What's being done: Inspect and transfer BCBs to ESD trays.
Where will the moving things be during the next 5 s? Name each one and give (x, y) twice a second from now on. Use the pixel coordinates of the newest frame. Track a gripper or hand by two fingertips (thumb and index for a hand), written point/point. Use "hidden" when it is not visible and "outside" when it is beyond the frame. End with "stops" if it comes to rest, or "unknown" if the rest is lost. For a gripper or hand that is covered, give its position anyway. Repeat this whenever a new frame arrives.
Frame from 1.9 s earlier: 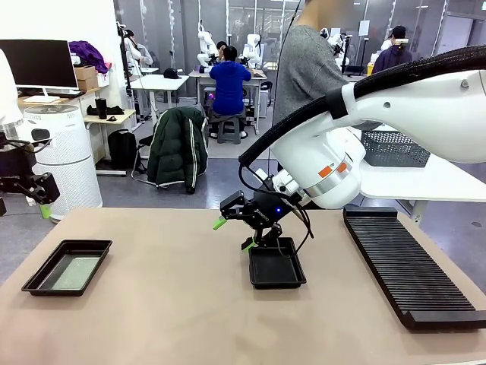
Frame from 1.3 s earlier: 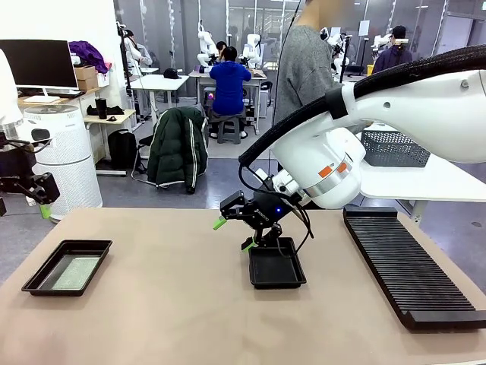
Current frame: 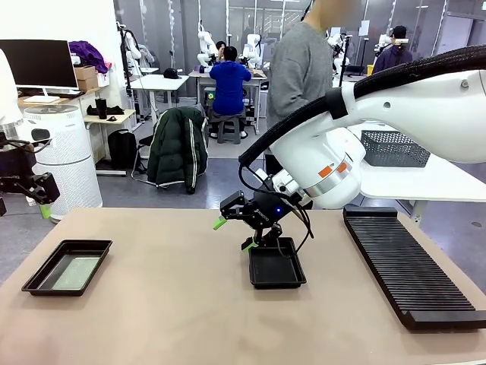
green circuit board: hidden hidden hidden (414, 191) (411, 224) (408, 256) stops
hand on the left: outside outside outside (279, 163)/(276, 169) (274, 168)/(270, 174) (270, 174)/(264, 179) (255, 184)/(251, 188) (240, 194)/(237, 197) (240, 200)/(237, 203) (261, 200)/(258, 204) (294, 190)/(291, 193)
hand on the right: outside outside outside (417, 178)/(422, 182) (414, 211)/(420, 217) (411, 244)/(417, 253) (380, 222)/(383, 230) (348, 200)/(349, 206) (326, 182)/(326, 187) (317, 171)/(318, 175) outside
robot's right gripper: (241, 248)/(215, 227) (241, 248)/(215, 227) (241, 248)/(215, 227) (241, 248)/(215, 227) (241, 248)/(215, 227) (241, 248)/(215, 227) (241, 247)/(215, 226) (263, 225)/(236, 206) (319, 186)/(292, 171) (386, 162)/(368, 158) (435, 158)/(438, 167)

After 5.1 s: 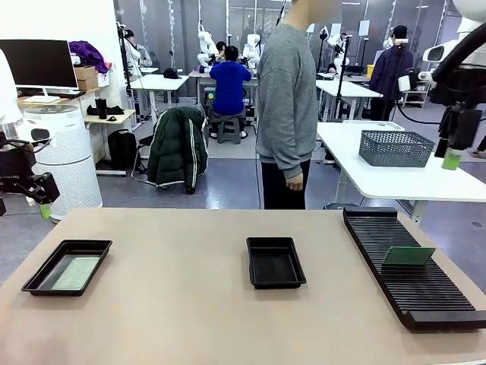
hand on the left: (301, 187)/(298, 190) (316, 186)/(313, 189) (320, 189)/(318, 193) (322, 189)/(320, 193) (323, 190)/(320, 194) (323, 193)/(319, 197) stops
robot's right gripper: (441, 158)/(449, 169) (457, 149)/(482, 165) (463, 150)/outside (462, 150)/outside (462, 150)/outside (454, 156)/(479, 175) (448, 176)/(471, 200) (439, 200)/(461, 226) (429, 215)/(449, 242) (421, 226)/(438, 254) (418, 236)/(435, 264)

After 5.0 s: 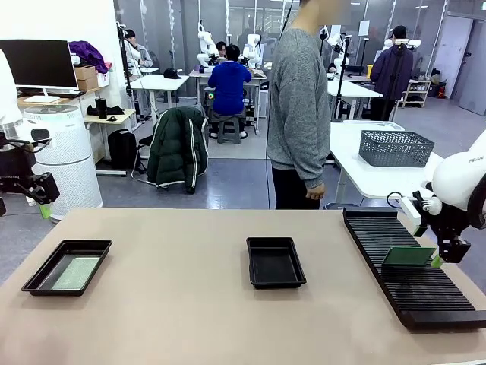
green circuit board: (408, 256) (408, 256) (408, 256) (408, 256) (408, 256) (408, 256) (408, 256) (408, 256) (408, 255) (410, 244) (421, 218)
hand on the left: (324, 195)/(320, 199) (324, 196)/(320, 200) (326, 196)/(322, 200) (326, 196)/(322, 200) (326, 195)/(323, 199) (326, 195)/(322, 199) (326, 195)/(322, 199) (324, 195)/(321, 199) (323, 195)/(320, 199) (323, 192)/(319, 195) (320, 183)/(317, 187)
robot's right gripper: (418, 236)/(435, 264) (412, 239)/(428, 267) (406, 241)/(420, 268) (406, 240)/(418, 266) (407, 244)/(416, 266) (408, 248)/(414, 262) (410, 253)/(412, 257) (411, 254)/(411, 255) (410, 253)/(411, 255) (411, 242)/(412, 243) (421, 216)/(422, 217)

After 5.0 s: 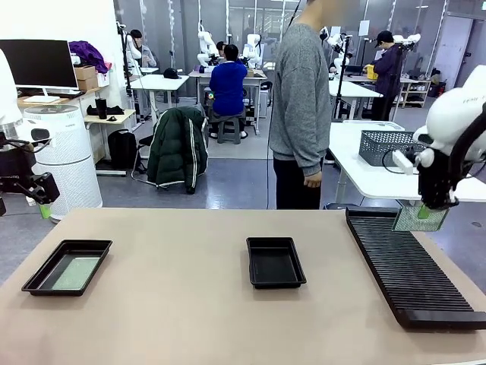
green circuit board: (421, 218) (435, 189) (450, 160) (464, 132) (464, 132) (460, 137) (442, 154) (399, 187) (360, 213) (325, 226) (301, 232)
hand on the left: (320, 183)/(317, 187) (320, 182)/(316, 186) (319, 182)/(316, 186) (319, 181)/(315, 185) (318, 181)/(315, 185) (316, 181)/(312, 185) (315, 183)/(312, 187) (317, 186)/(313, 190) (318, 190)/(314, 194) (319, 193)/(315, 197) (320, 194)/(317, 198)
robot's right gripper: (421, 216)/(422, 217) (445, 173)/(446, 173) (467, 131)/(468, 132) (466, 127)/(467, 128) (466, 127)/(467, 128) (466, 128)/(467, 128) (445, 150)/(445, 151) (403, 183)/(402, 183) (359, 210)/(358, 210) (323, 224)/(322, 223) (303, 228)/(301, 228)

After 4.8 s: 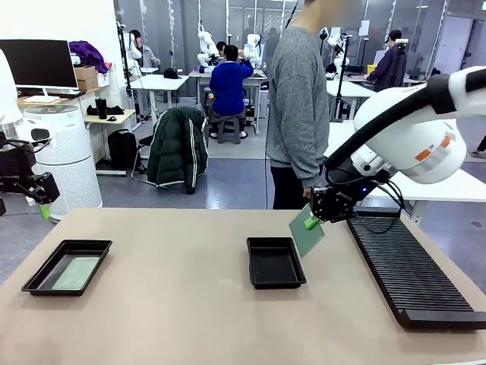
green circuit board: (307, 230) (292, 236) (281, 242) (272, 248) (267, 255) (266, 256) (267, 258) (268, 259) (270, 261) (274, 261) (275, 266)
robot's right gripper: (309, 227)/(308, 226) (294, 232)/(293, 232) (281, 238)/(280, 238) (273, 247)/(273, 246) (269, 252)/(268, 251) (268, 253)/(267, 252) (269, 255)/(268, 254) (270, 256)/(269, 254) (275, 257)/(268, 250) (283, 252)/(267, 241) (290, 244)/(263, 233)

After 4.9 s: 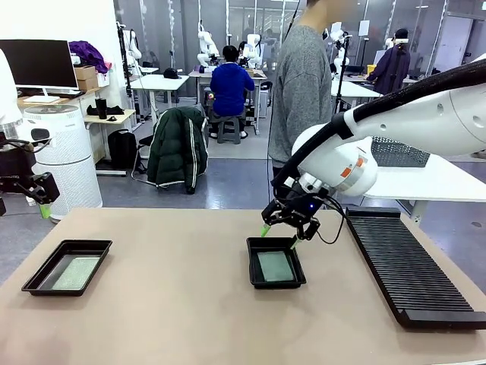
robot's left gripper: (45, 217)/(4, 215) (45, 217)/(4, 215) (45, 217)/(4, 215) (45, 217)/(4, 215) (45, 217)/(4, 215) (45, 217)/(4, 215) (45, 217)/(4, 215) (50, 216)/(8, 214) (101, 221)/(58, 221) (163, 228)/(119, 229) (213, 236)/(173, 235)
robot's right gripper: (289, 246)/(263, 234) (296, 237)/(266, 228) (302, 232)/(271, 226) (303, 232)/(272, 225) (303, 232)/(272, 225) (303, 232)/(272, 225) (303, 232)/(272, 225) (305, 230)/(274, 224) (326, 225)/(298, 214) (344, 236)/(319, 223) (348, 244)/(325, 229)

